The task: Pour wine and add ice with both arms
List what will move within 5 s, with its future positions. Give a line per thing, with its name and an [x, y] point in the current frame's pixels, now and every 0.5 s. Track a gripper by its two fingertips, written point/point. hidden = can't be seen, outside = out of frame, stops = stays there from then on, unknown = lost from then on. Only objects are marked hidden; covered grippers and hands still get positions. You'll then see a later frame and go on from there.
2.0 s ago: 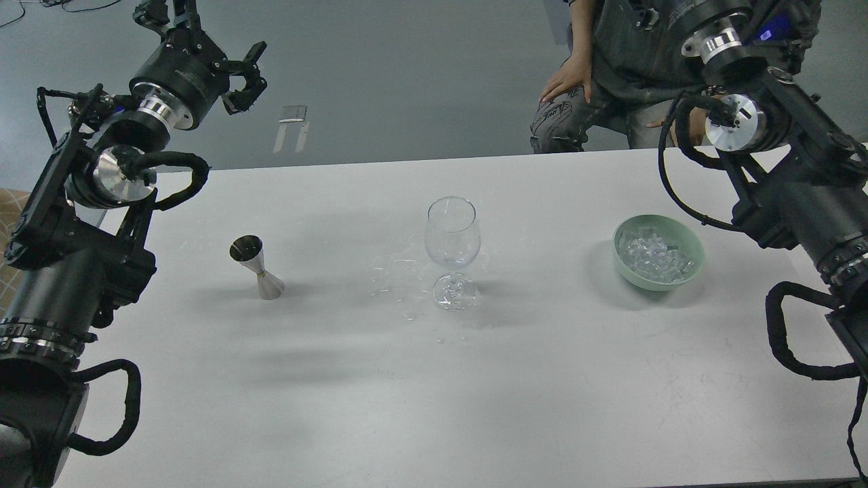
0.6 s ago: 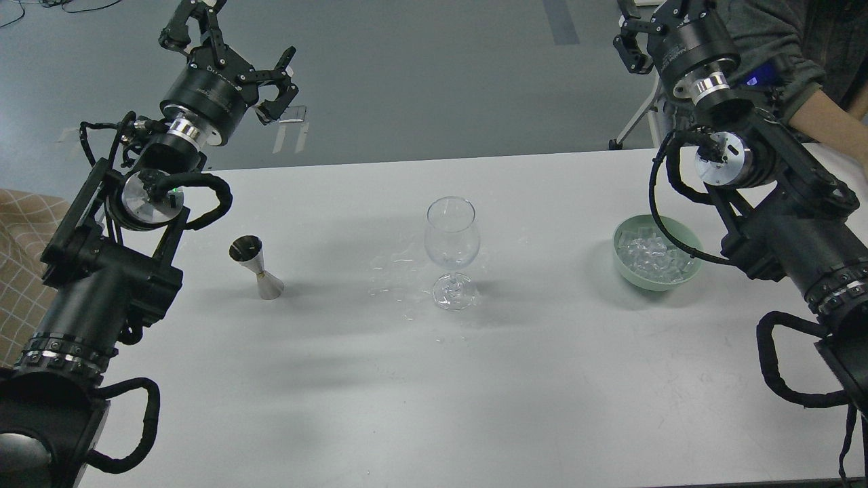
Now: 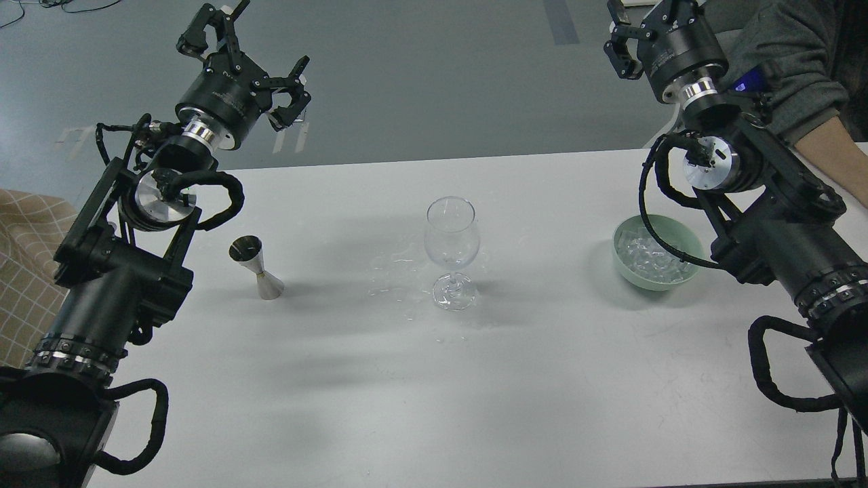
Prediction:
robot's left gripper: outside/[301, 53] [231, 1]/[288, 55] outside/[282, 50] [135, 70]/[210, 107] [102, 222]/[176, 245] [168, 273]/[231, 289] [207, 277]/[264, 293] [219, 259]/[273, 273] [228, 251]/[279, 264] [243, 252]/[268, 258] [257, 254]/[264, 256]
robot's right gripper: outside/[614, 2] outside/[611, 2] outside/[610, 8] outside/[609, 16] outside/[603, 36] outside/[595, 44] [645, 0]/[602, 56] outside/[606, 54] stops

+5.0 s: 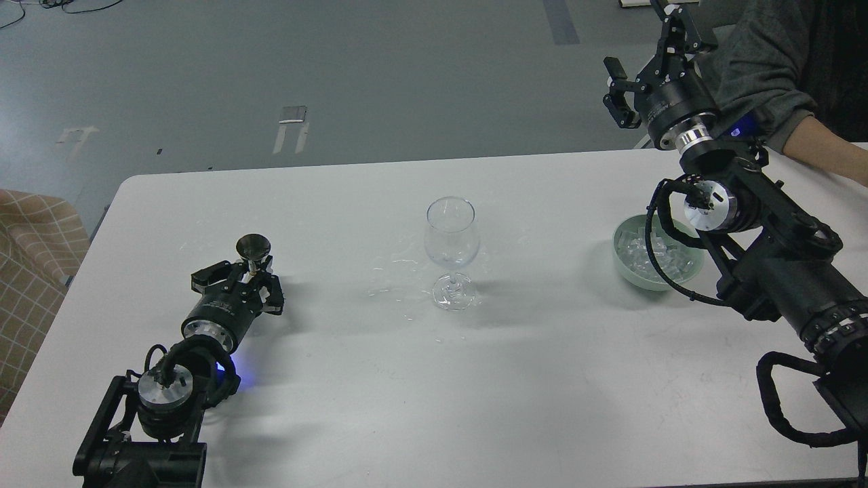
steel jigger: [259, 264] [260, 253] [270, 204] [313, 187] [345, 188] [367, 190] [379, 182] [387, 182] [402, 189] stops
robot's left gripper: [256, 254]/[264, 257] [264, 240]/[264, 240] [275, 197]/[275, 197] [317, 181]/[317, 181] [350, 182]/[350, 182] [375, 184]/[375, 184] [388, 177]/[388, 177] [393, 176]/[393, 176] [404, 184]/[404, 184] stops
robot's right gripper: [653, 4]/[610, 59] [651, 7]/[608, 62] [651, 13]/[608, 67] [651, 16]/[609, 70] [650, 23]/[608, 77] [649, 27]/[607, 80] stops

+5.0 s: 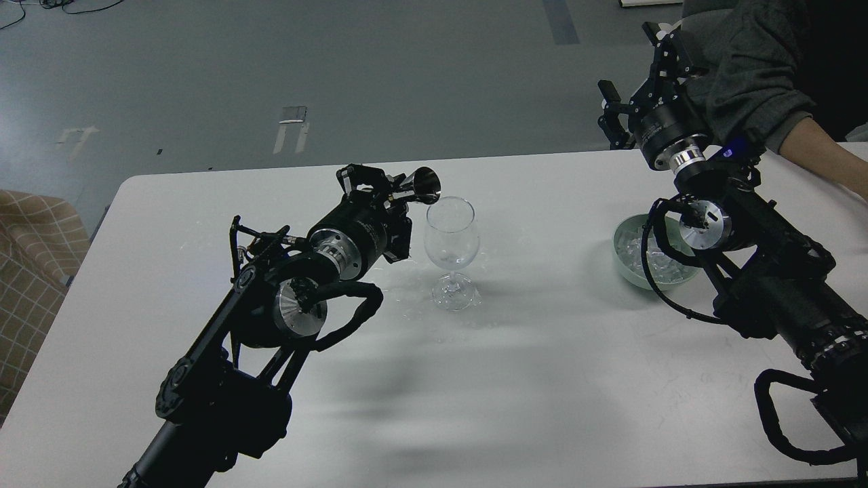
steel jigger: [407, 188] [411, 192] [411, 185] [414, 174] [412, 170] [404, 167] [399, 166] [394, 166] [387, 159] [377, 154] [366, 149]
robot's left gripper: [405, 182]/[405, 182] [409, 184]/[409, 184] [407, 175]/[407, 175] [410, 165]/[410, 165] [404, 159]/[404, 159] [396, 153]/[396, 153] [393, 154]/[393, 154] [386, 148]/[386, 148] [382, 136]/[382, 136] [401, 143]/[401, 143] [356, 132]/[356, 132]

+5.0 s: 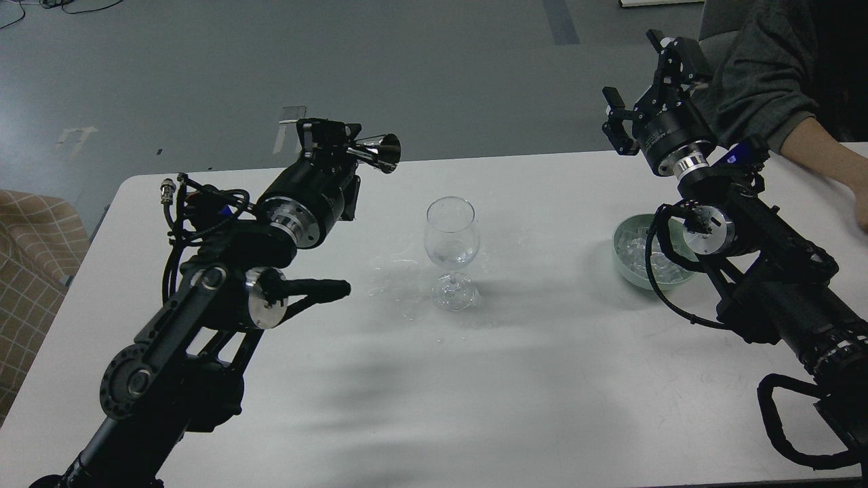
steel jigger: [366, 149] [314, 169] [273, 219] [239, 260] [233, 265] [229, 267] [223, 267] [218, 267] stops
robot's left gripper: [355, 131]/[355, 131] [266, 144]/[267, 144] [241, 223]/[251, 228] [232, 246]/[252, 254] [224, 246]/[257, 259] [205, 247]/[258, 267] [142, 277]/[199, 300] [38, 233]/[104, 268] [5, 36]/[75, 95] [157, 18]/[205, 76] [188, 10]/[229, 70]
robot's right gripper: [649, 37]/[608, 89] [648, 42]/[607, 93] [645, 44]/[605, 95] [646, 47]/[606, 98] [646, 47]/[606, 98] [648, 46]/[607, 97] [650, 42]/[609, 94] [671, 14]/[635, 72] outside/[658, 22] outside/[581, 33] [649, 115]/[688, 116]

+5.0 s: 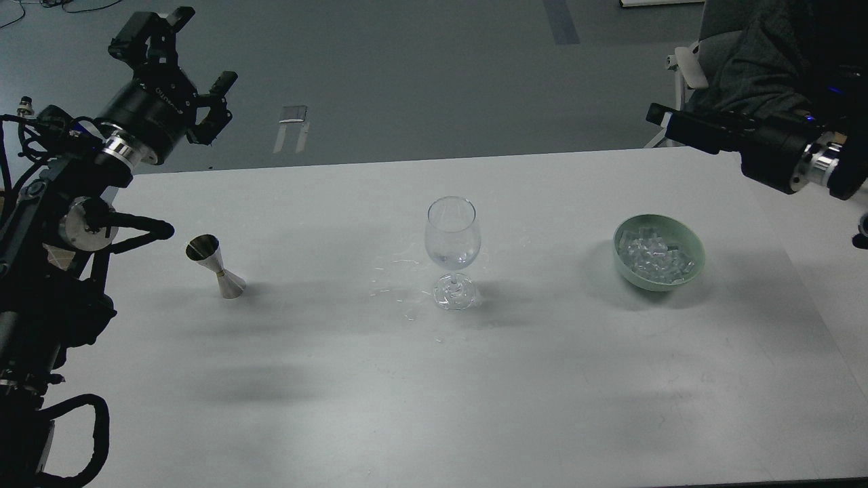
clear ice cube: [644, 249] [644, 249] [644, 249] [644, 249] [644, 249] [644, 249] [644, 249] [644, 249] [645, 247] [651, 232] [607, 20]
robot's left gripper: [188, 9]/[230, 69] [205, 9]/[246, 69] [206, 12]/[248, 71] [207, 9]/[248, 69] [204, 7]/[246, 67] [203, 4]/[246, 64] [202, 3]/[244, 63] [202, 0]/[245, 61] outside/[245, 60] outside/[246, 57] outside/[248, 52]
robot's right gripper: [659, 126]/[701, 124] [672, 220]/[697, 215] [653, 243]/[679, 239] [642, 243]/[665, 239] [637, 247]/[656, 244] [649, 236]/[654, 236] [648, 240]/[663, 237] [643, 243]/[659, 240] [640, 251]/[656, 248] [649, 227]/[649, 227] [611, 8]/[611, 8]

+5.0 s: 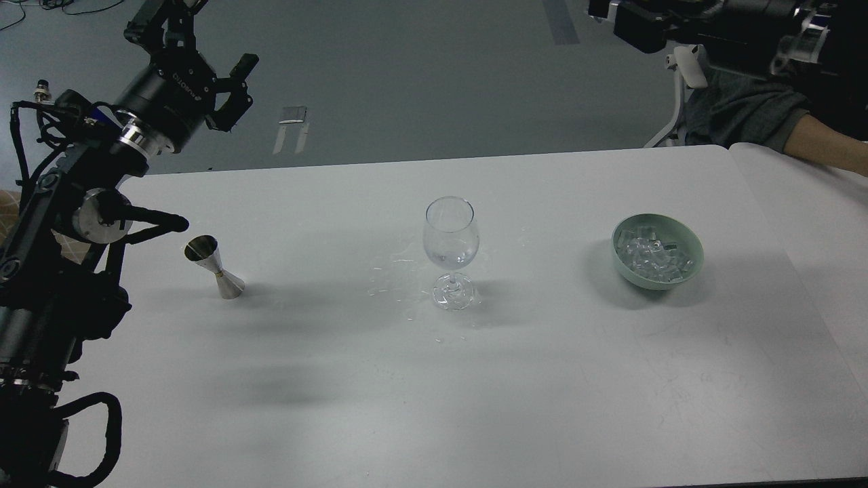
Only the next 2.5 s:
clear ice cube: [606, 15] [463, 122] [448, 188] [449, 225] [451, 251] [453, 253]
robot's right gripper: [605, 8]/[605, 8] [458, 129]/[458, 129] [450, 179]/[450, 179] [448, 212]/[456, 201] [432, 208]/[467, 169] outside

